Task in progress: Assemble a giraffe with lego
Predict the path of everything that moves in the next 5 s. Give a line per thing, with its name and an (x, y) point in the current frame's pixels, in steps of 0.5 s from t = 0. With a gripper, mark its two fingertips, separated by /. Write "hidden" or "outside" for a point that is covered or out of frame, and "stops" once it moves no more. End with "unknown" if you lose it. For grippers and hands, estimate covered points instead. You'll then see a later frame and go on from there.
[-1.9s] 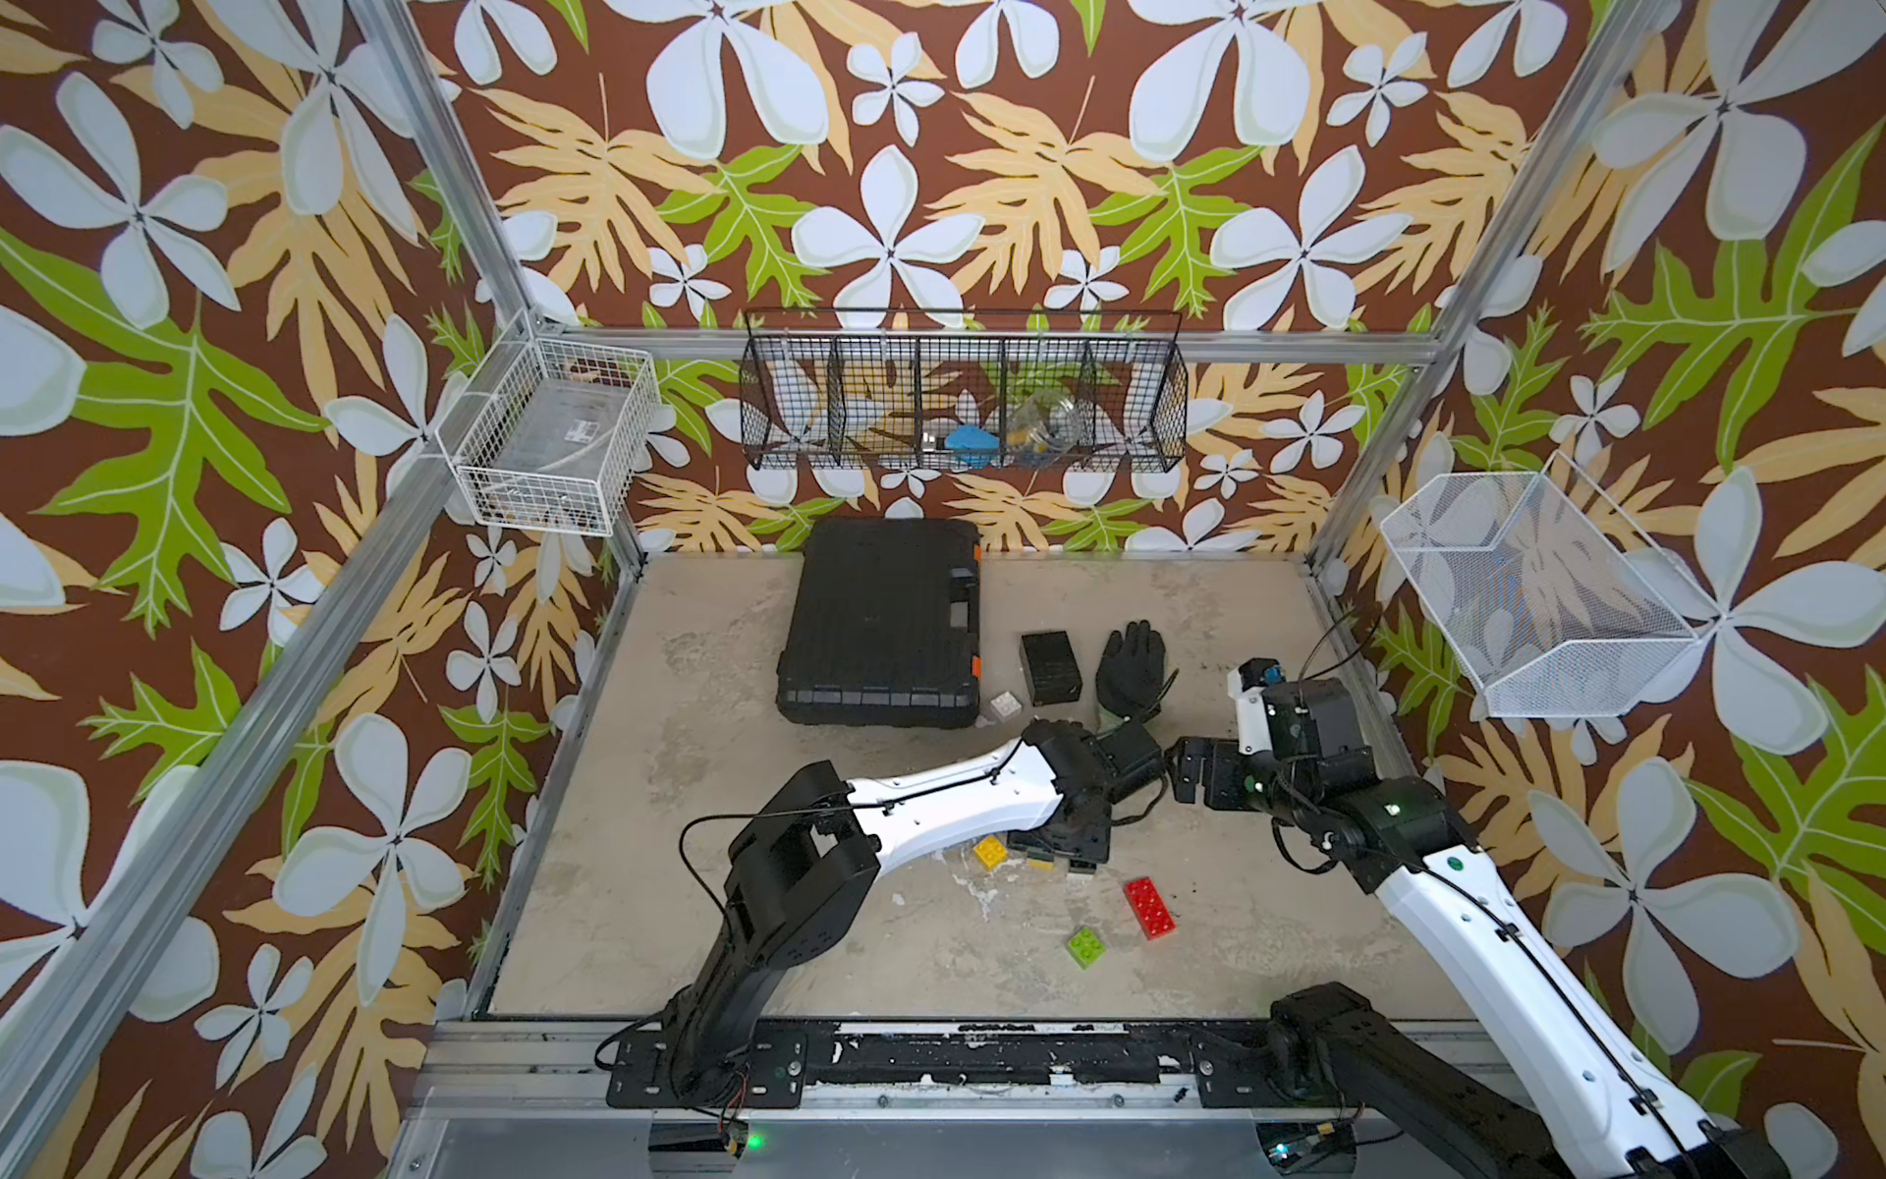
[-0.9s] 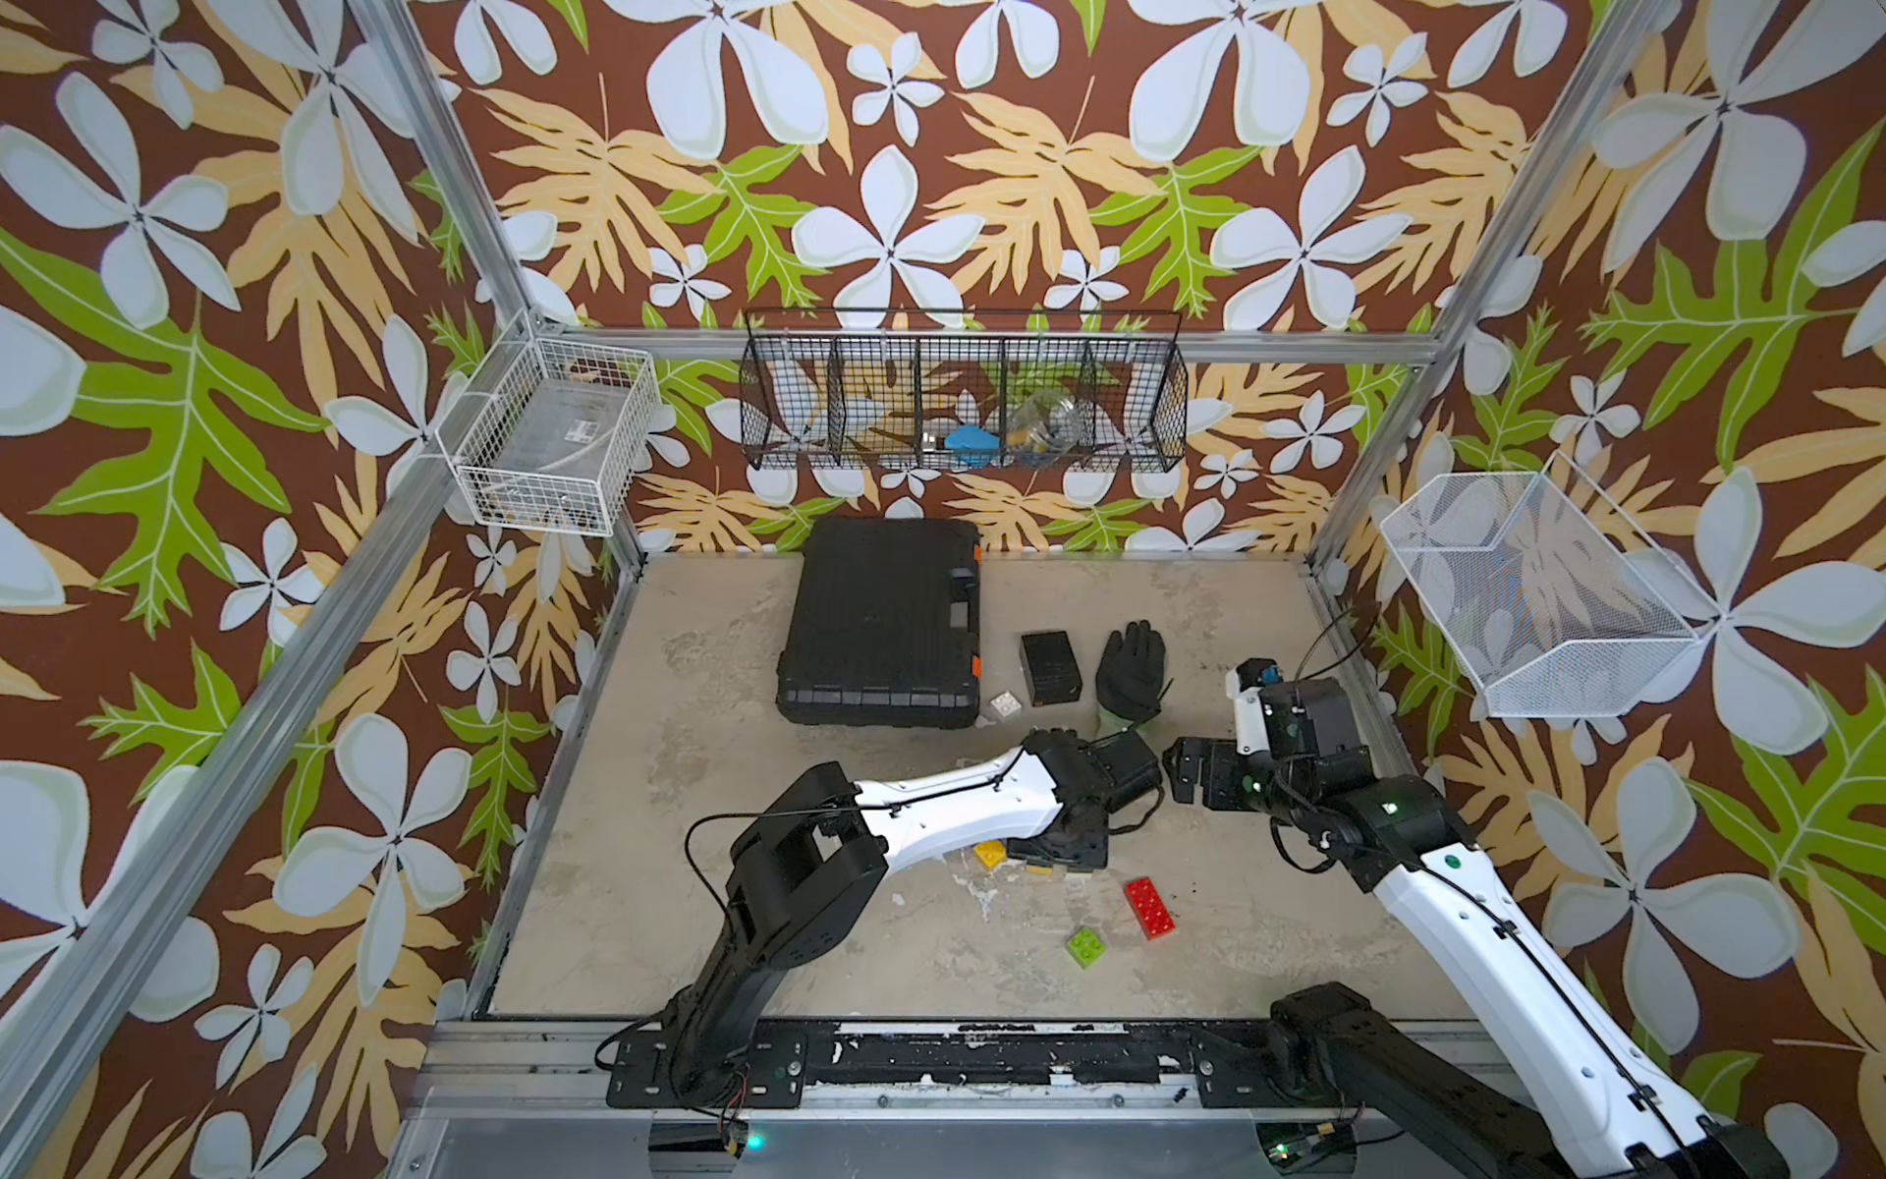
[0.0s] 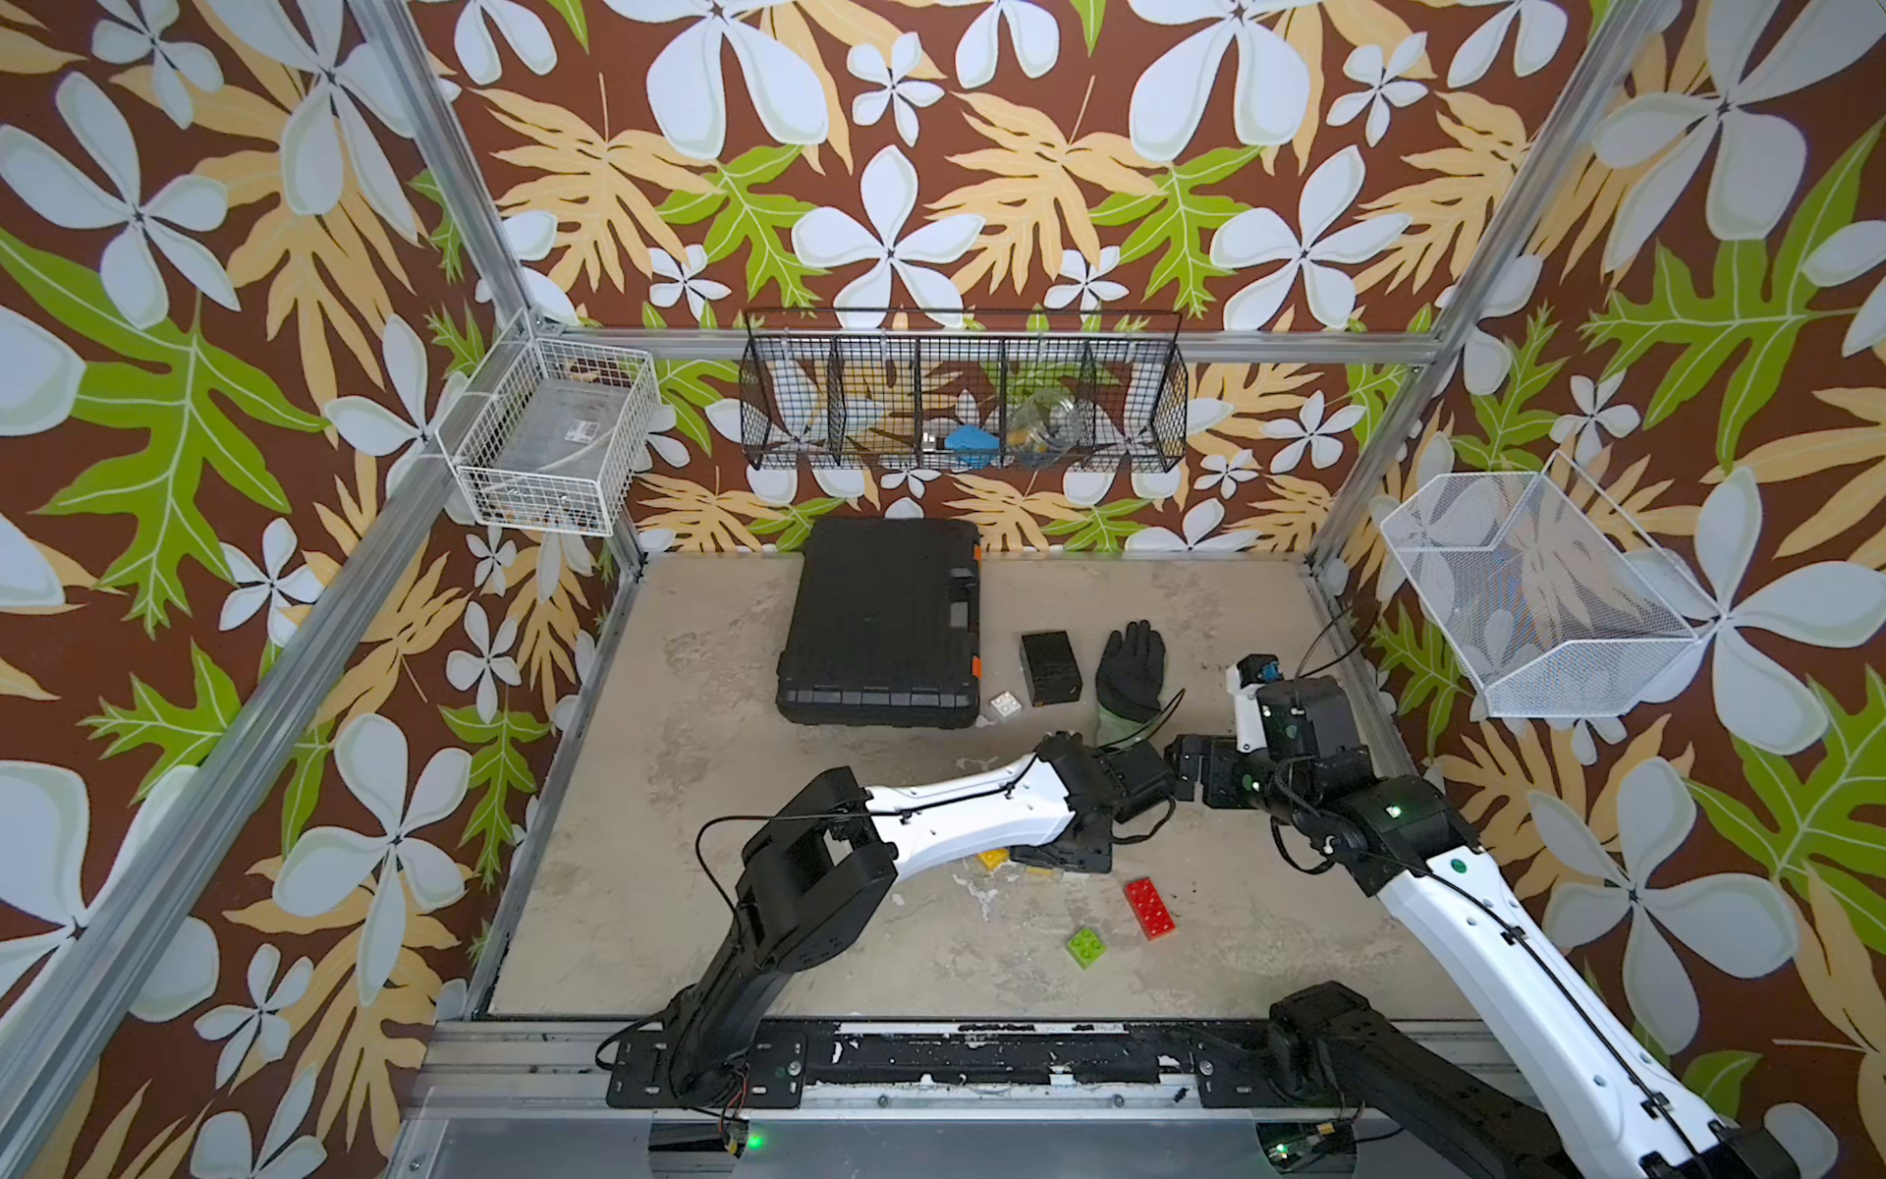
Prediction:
robot's left gripper: (1027, 855)/(1079, 863) (1026, 855)/(1078, 863) (1021, 853)/(1073, 859) (1013, 858)/(1065, 865) (1022, 849)/(1075, 856) (1014, 835)/(1076, 842) (949, 778)/(1028, 777) (897, 780)/(975, 777) stops
robot's right gripper: (1167, 752)/(1247, 755) (1170, 750)/(1250, 752) (1166, 752)/(1245, 753) (1166, 752)/(1245, 753) (1171, 741)/(1252, 742) (1188, 718)/(1272, 723) (1165, 736)/(1245, 747) (1097, 771)/(1166, 784) (1062, 780)/(1118, 792) (1076, 798)/(1109, 806) (1089, 789)/(1113, 794)

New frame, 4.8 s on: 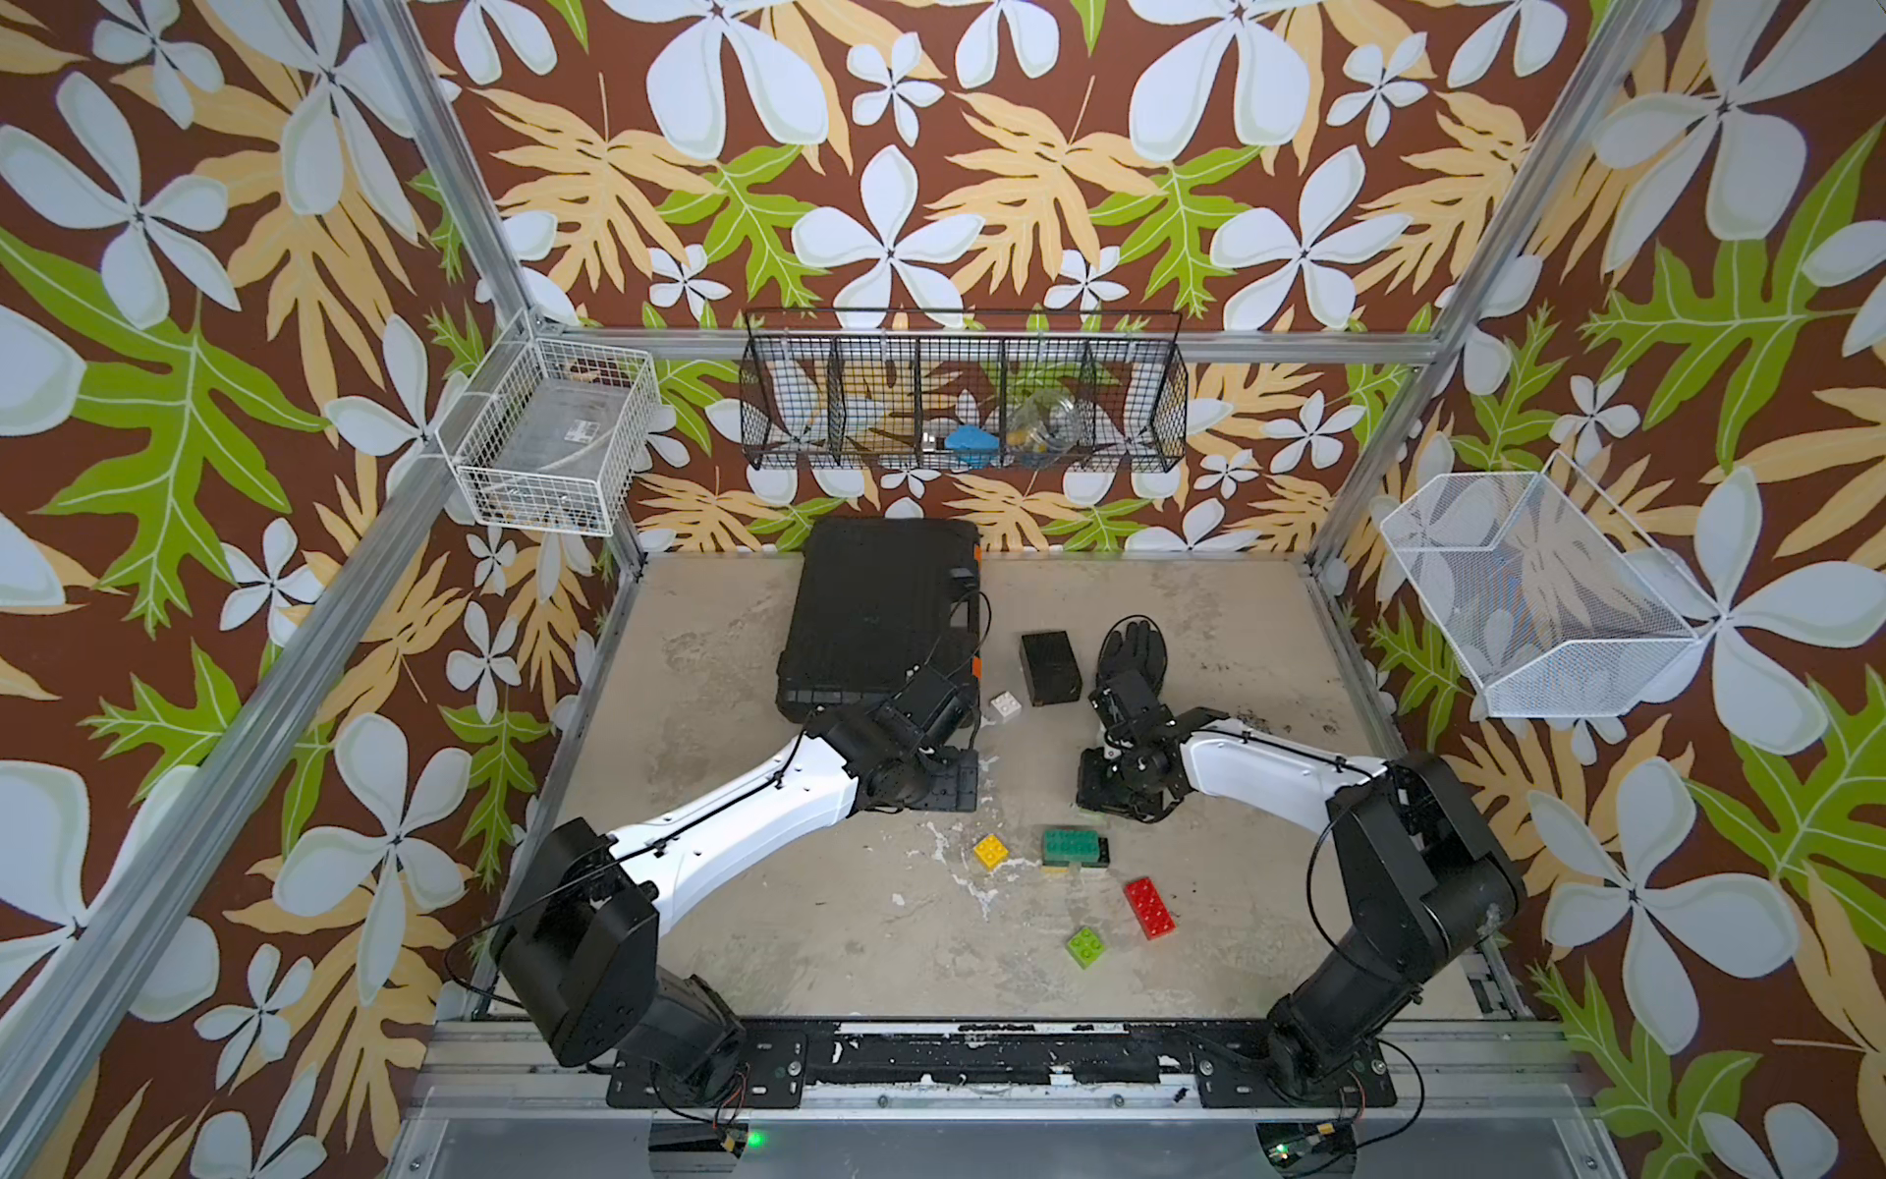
robot's left gripper: (895, 784)/(968, 787) (889, 792)/(960, 794) (878, 791)/(950, 793) (871, 787)/(944, 786) (871, 795)/(944, 795) (869, 803)/(941, 815) (865, 804)/(936, 819) stops
robot's right gripper: (1081, 799)/(1105, 804) (1078, 766)/(1104, 766) (1068, 815)/(1091, 804) (1061, 815)/(1087, 810) (1056, 810)/(1081, 811) (1040, 824)/(1066, 826) (1043, 832)/(1070, 835) (1037, 826)/(1064, 829) (1050, 828)/(1077, 832) stops

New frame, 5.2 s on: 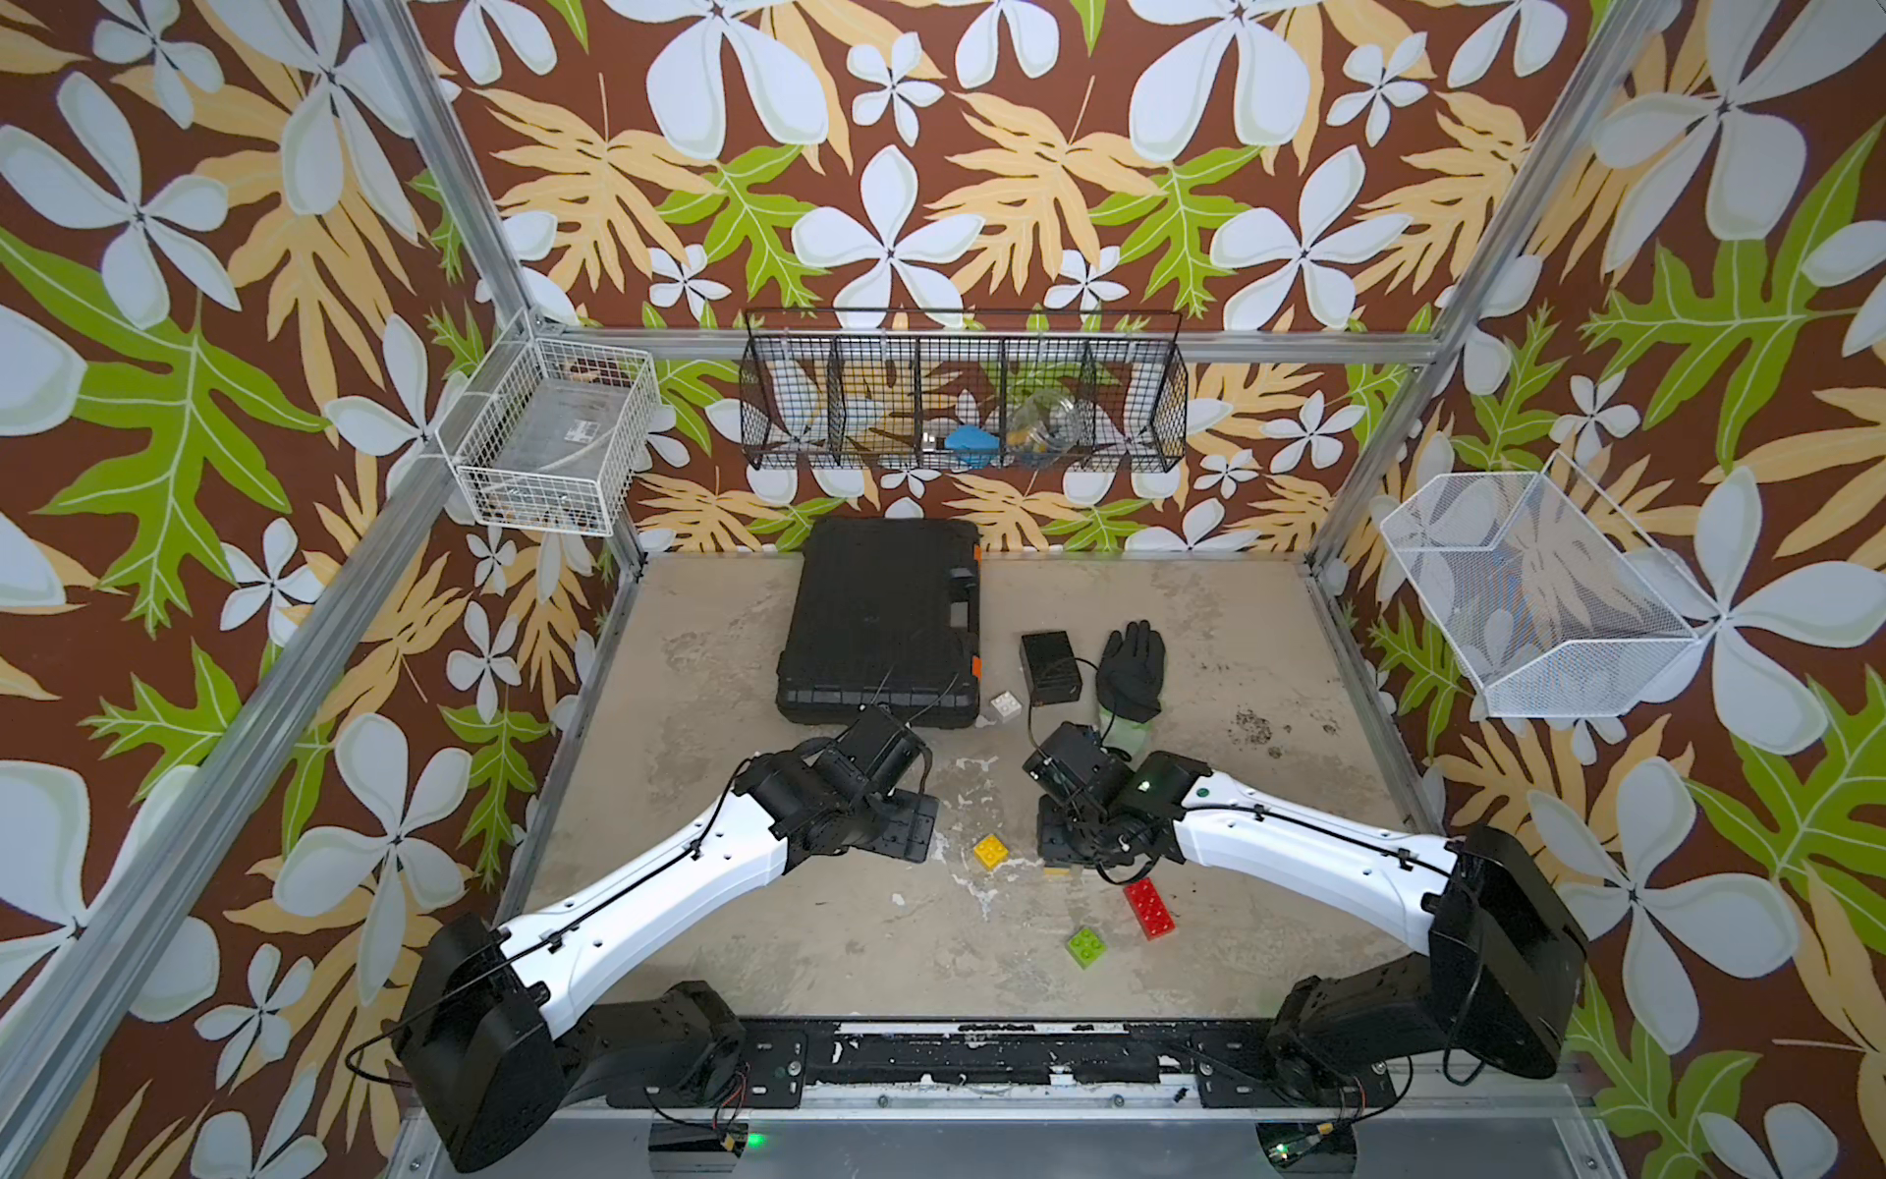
robot's left gripper: (855, 809)/(926, 827) (858, 808)/(929, 825) (861, 805)/(932, 823) (867, 801)/(941, 819) (893, 820)/(967, 834) (952, 856)/(1023, 864) (977, 850)/(1038, 844) (980, 859)/(1023, 853) (982, 851)/(1008, 849) (974, 828)/(1001, 825) (1001, 799)/(1029, 797)
robot's right gripper: (1048, 841)/(1075, 844) (1049, 839)/(1075, 843) (1047, 837)/(1074, 840) (1033, 804)/(1087, 813) (1085, 825)/(1155, 842) (1145, 794)/(1208, 819) (1152, 811)/(1212, 830) (1144, 817)/(1197, 832) (1134, 815)/(1184, 827) (1108, 837)/(1156, 842) (1096, 851)/(1143, 854)

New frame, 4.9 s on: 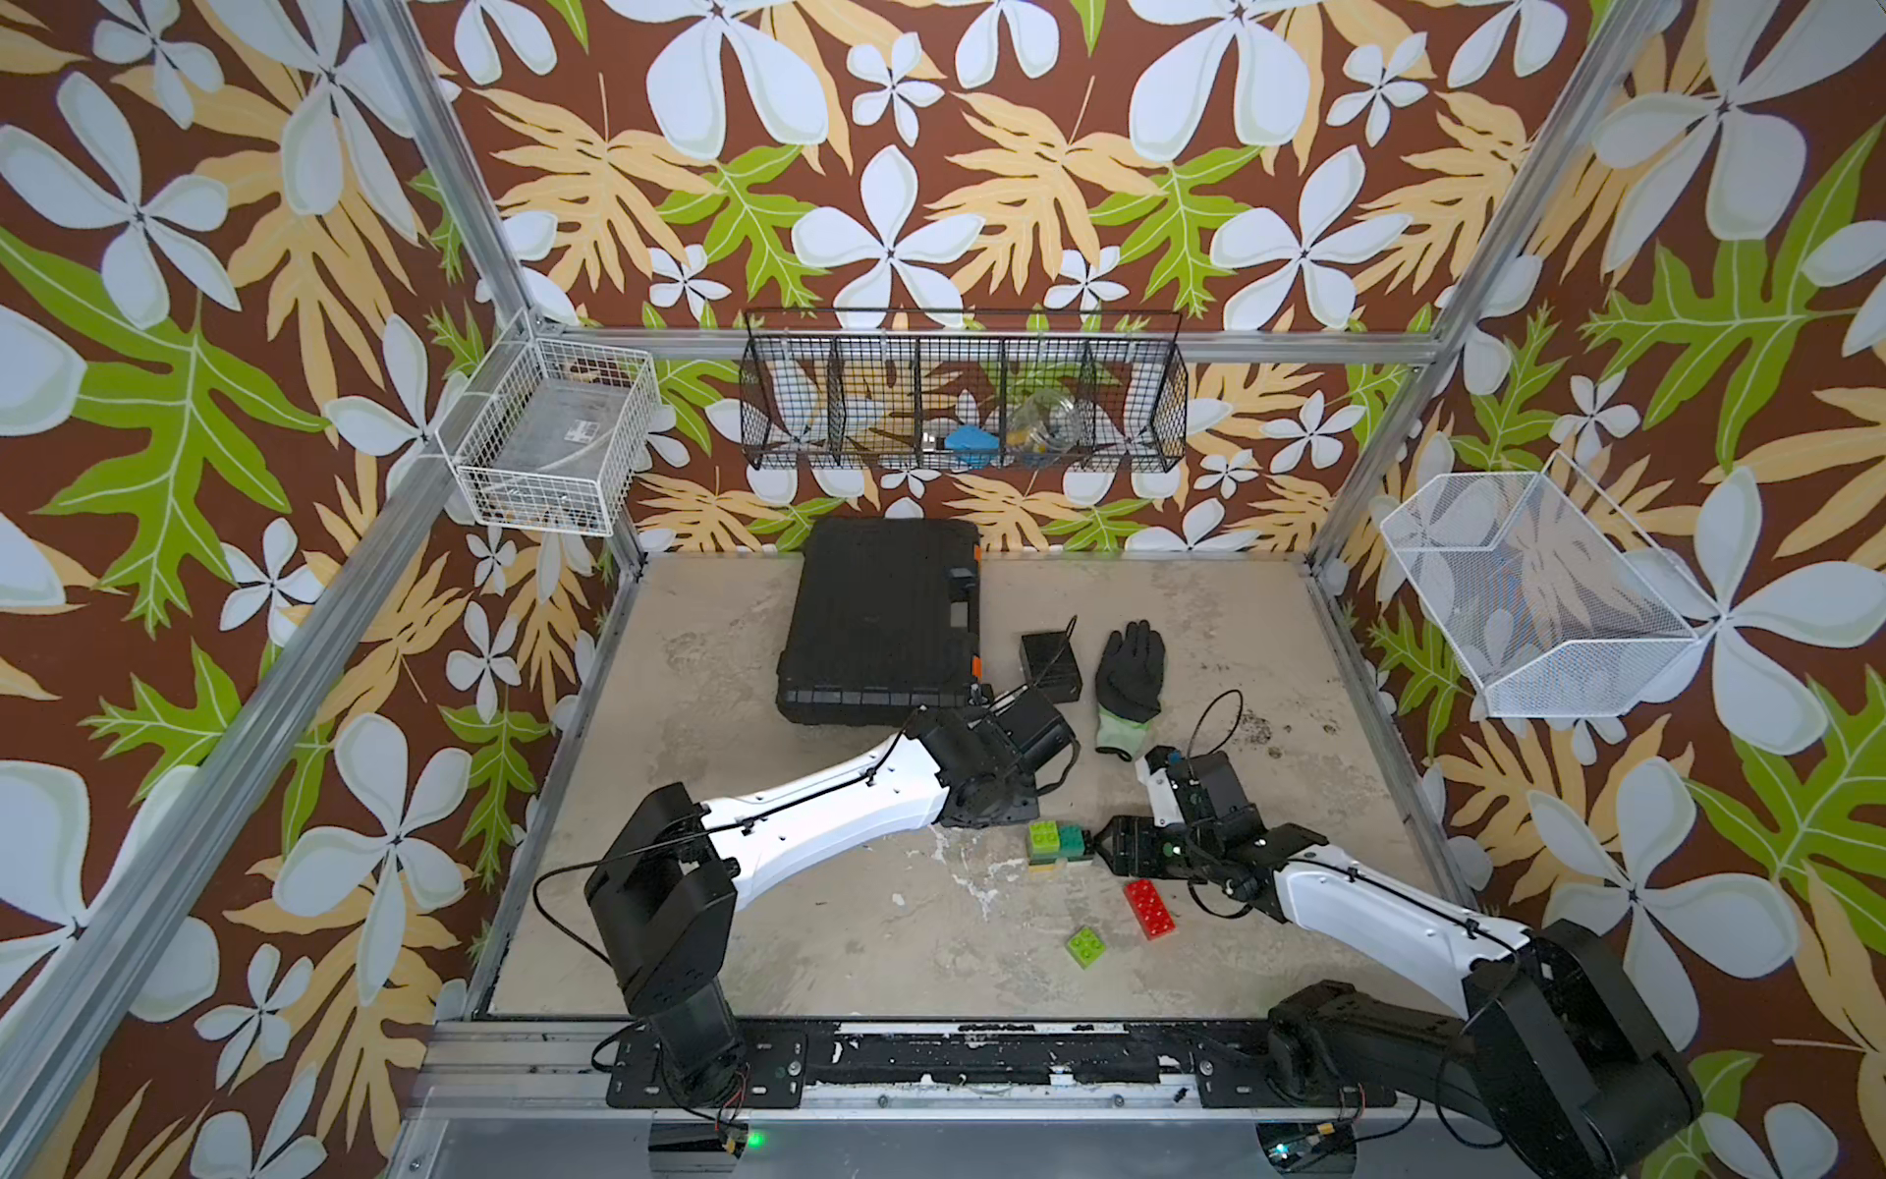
robot's left gripper: (986, 803)/(1014, 801) (1022, 814)/(1051, 814) (1037, 838)/(1065, 838) stops
robot's right gripper: (1096, 847)/(1143, 851) (1108, 808)/(1162, 817) (1126, 802)/(1183, 813) stops

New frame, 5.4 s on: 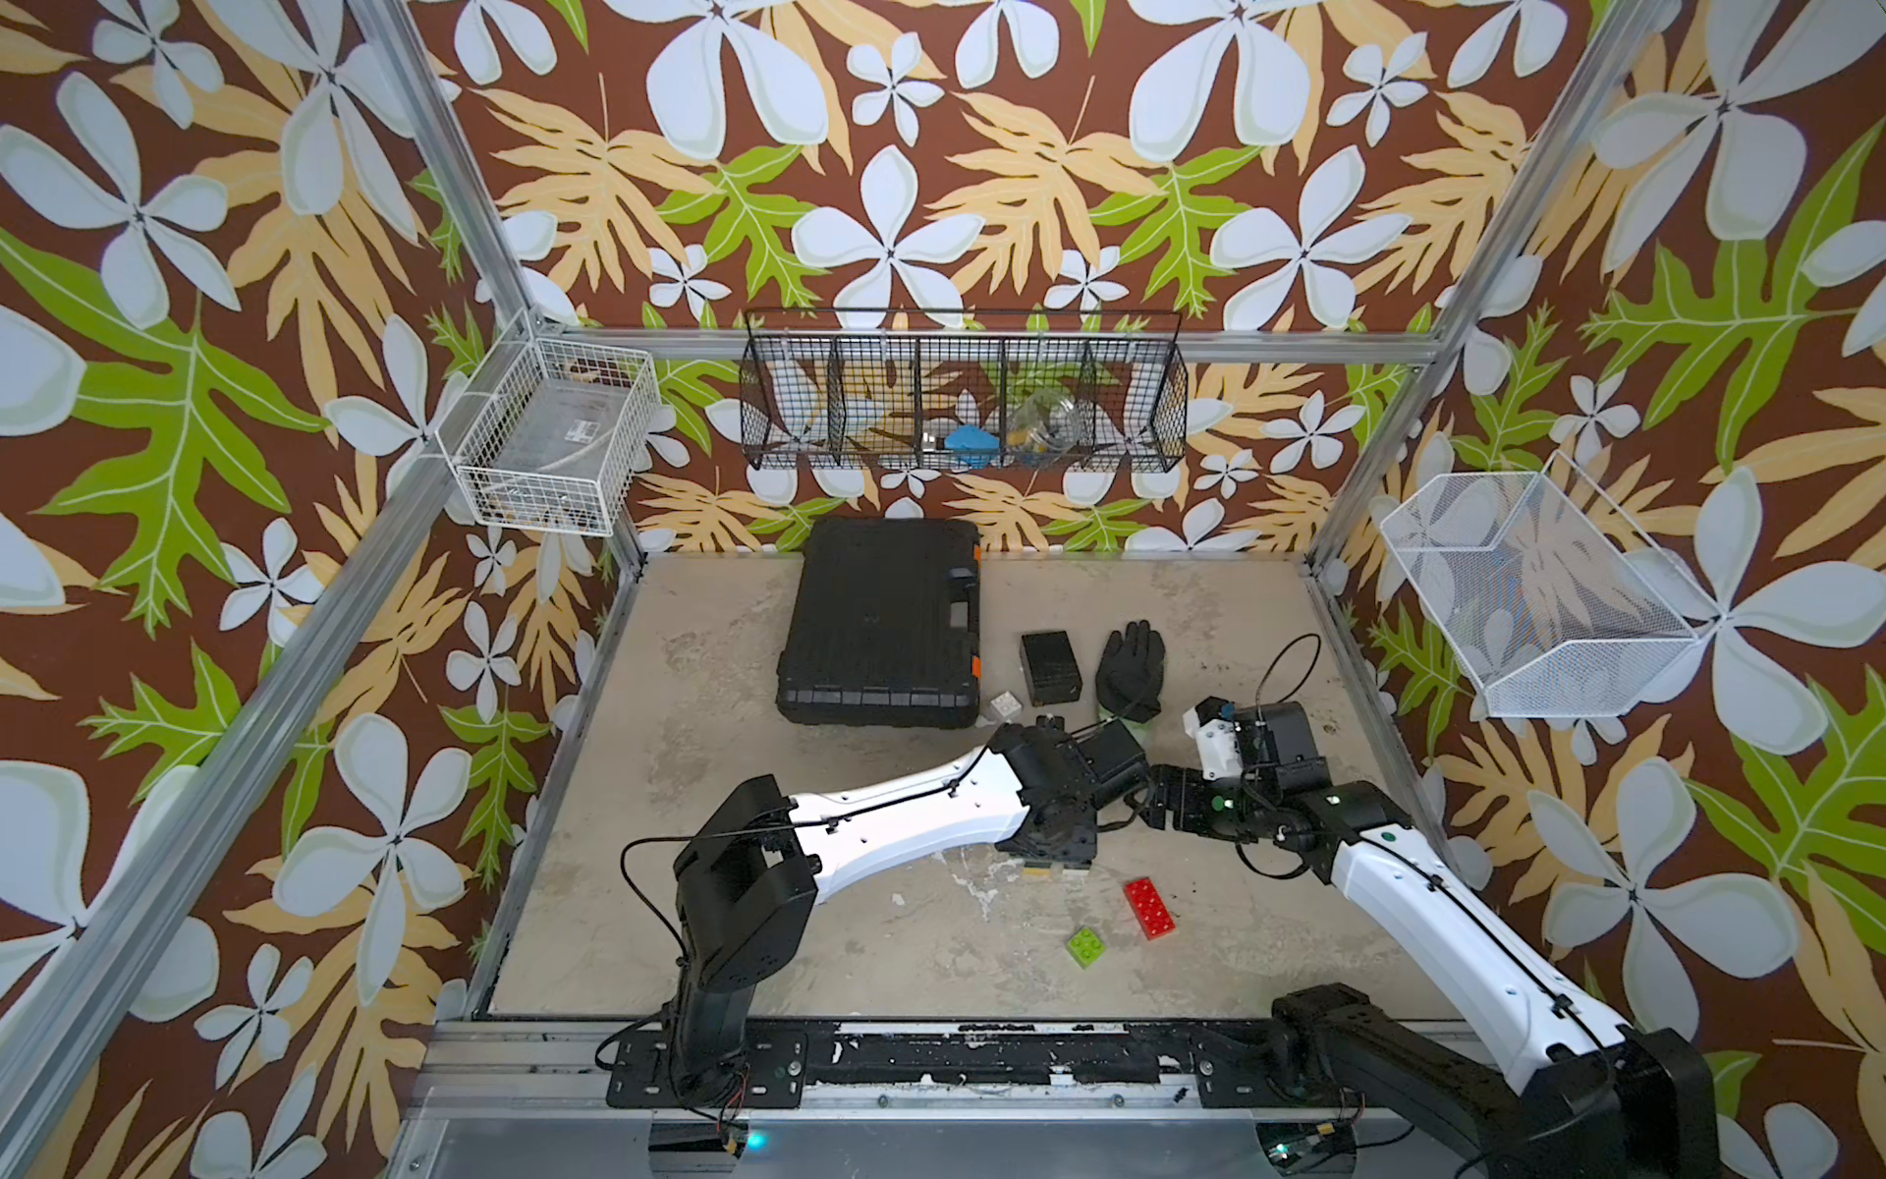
robot's left gripper: (1036, 838)/(1064, 841) (1031, 839)/(1059, 841) (1029, 832)/(1057, 834) (1028, 829)/(1056, 832) (930, 872)/(958, 871) (931, 891)/(972, 889) (923, 878)/(980, 878) (939, 879)/(972, 880) (970, 824)/(997, 823) (1034, 796)/(1062, 797) (1018, 826)/(1045, 829)

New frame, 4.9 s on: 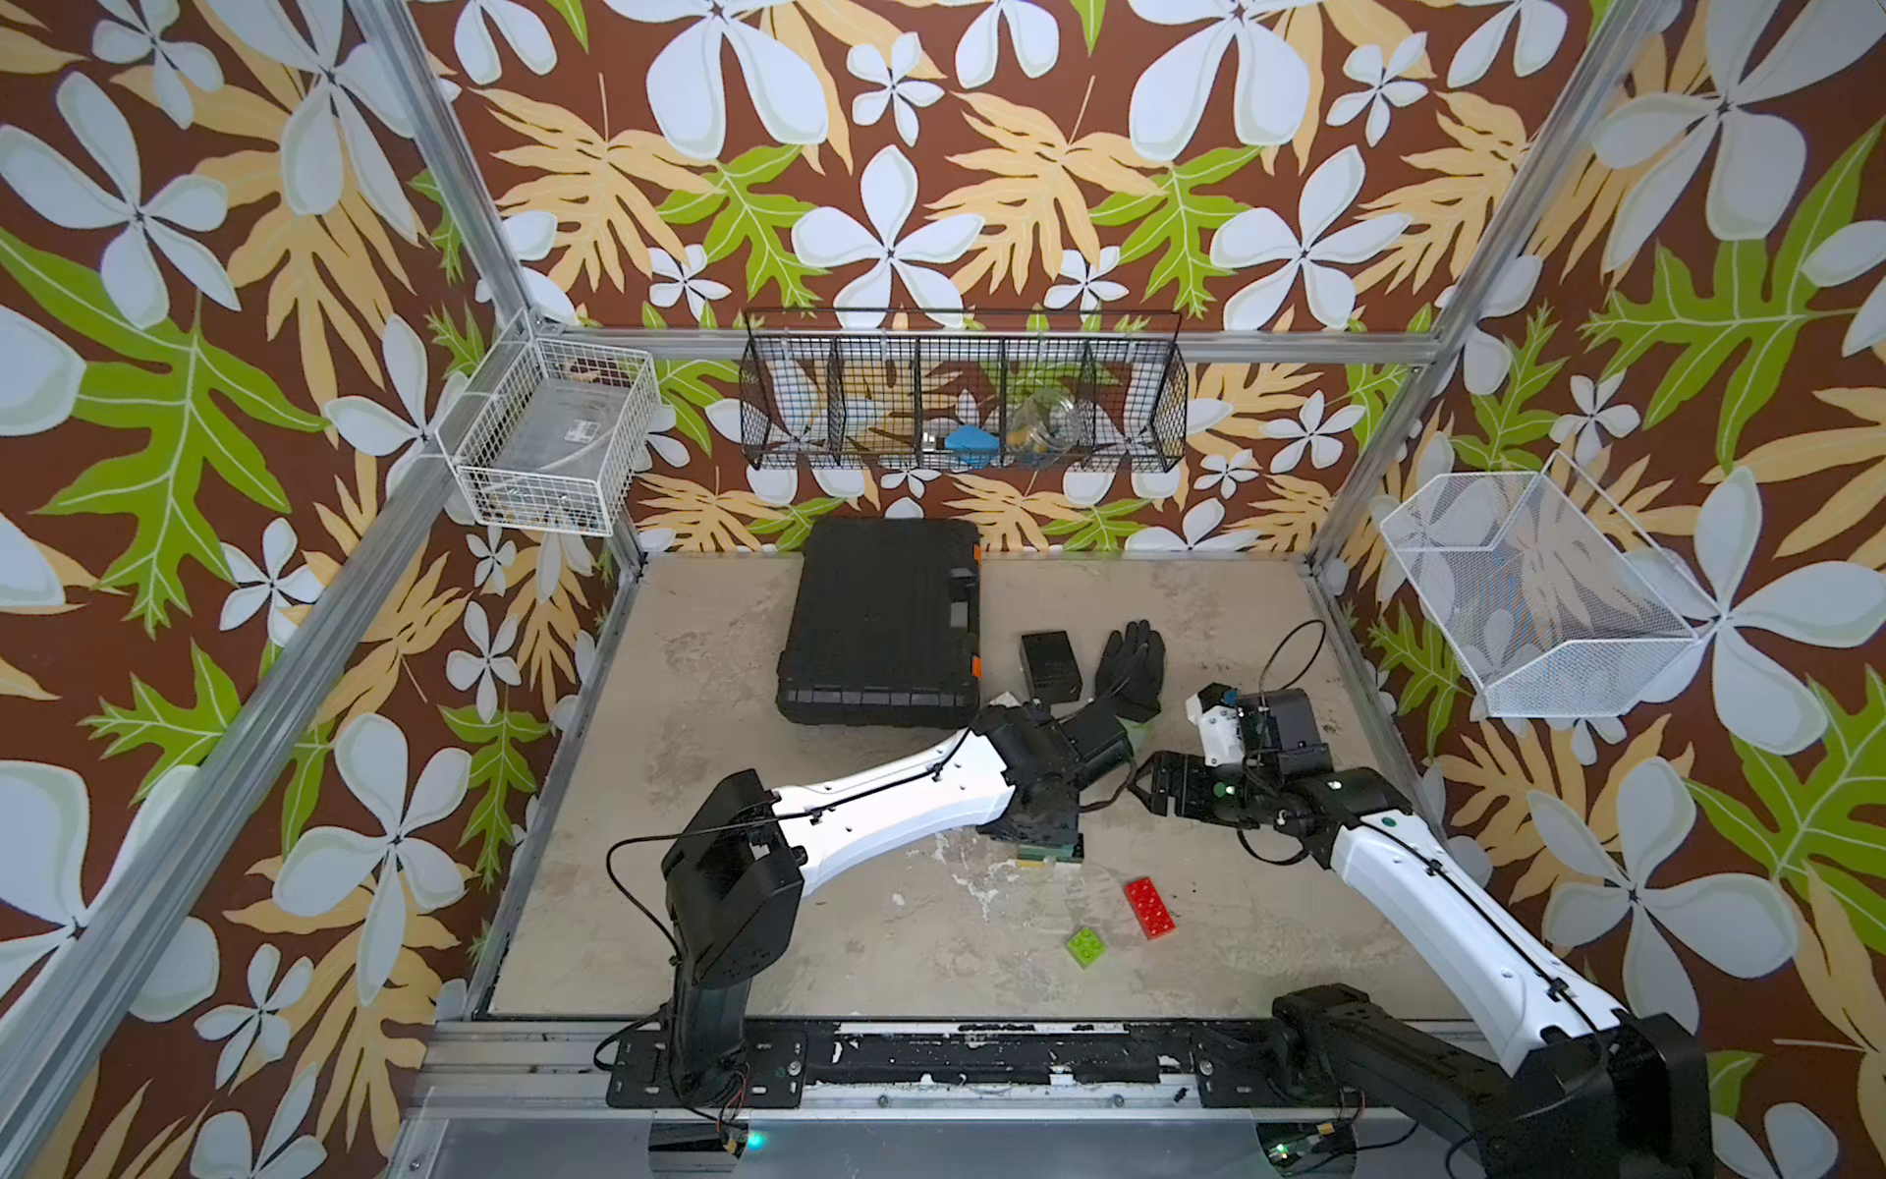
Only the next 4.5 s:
robot's left gripper: (1018, 825)/(1045, 829) (1024, 824)/(1051, 827) (1023, 821)/(1049, 825) (1027, 822)/(1053, 828) (1025, 805)/(1065, 814) (972, 763)/(1034, 771) (877, 785)/(939, 788) stops
robot's right gripper: (1129, 782)/(1185, 793) (1129, 782)/(1185, 793) (1129, 782)/(1185, 793) (1133, 778)/(1189, 789) (1143, 764)/(1202, 776) (1113, 809)/(1176, 819) (1050, 926)/(1120, 945) (1055, 921)/(1116, 953) (1061, 914)/(1110, 943) (1047, 926)/(1091, 946)

